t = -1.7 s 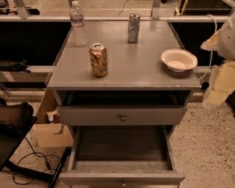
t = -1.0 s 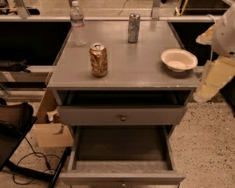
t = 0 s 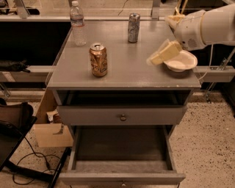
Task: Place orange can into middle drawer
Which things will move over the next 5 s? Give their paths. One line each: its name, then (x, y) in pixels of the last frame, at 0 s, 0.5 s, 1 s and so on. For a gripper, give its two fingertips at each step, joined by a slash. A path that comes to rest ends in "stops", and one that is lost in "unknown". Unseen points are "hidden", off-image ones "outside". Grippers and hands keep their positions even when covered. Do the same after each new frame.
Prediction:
orange can: (99, 60) (99, 60) (99, 60) (99, 60) (99, 60) (99, 60) (99, 60) (97, 61) (97, 61) (106, 62) (115, 62)
robot gripper: (149, 62)/(166, 19) (138, 55)/(156, 15) (128, 48)/(146, 10) (118, 54)/(134, 20) (108, 58)/(123, 29) (98, 62)/(113, 37) (88, 66)/(102, 46) (89, 61)/(97, 49) (89, 61)/(97, 49) (96, 62)/(106, 48) (104, 64)/(115, 47)

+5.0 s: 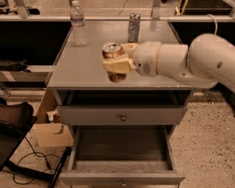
orange can: (115, 62) (117, 94) (121, 110) (125, 119) (129, 127) (126, 133) (123, 138) (122, 141) (123, 148) stops
robot gripper: (104, 64)/(115, 47) (107, 96)/(117, 80) (111, 112)/(121, 97) (116, 120)/(126, 106) (121, 129)/(130, 116) (119, 135)/(127, 122) (117, 141)/(124, 128) (116, 144)/(123, 131) (118, 151)/(124, 138) stops

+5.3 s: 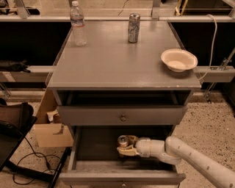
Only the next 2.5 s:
orange can: (123, 146) (125, 149) (127, 151) stops
robot gripper: (117, 149)/(124, 137) (119, 156)/(124, 133) (120, 162)/(127, 130) (123, 165)/(128, 132) (131, 175)/(131, 141) (139, 184)/(134, 149)

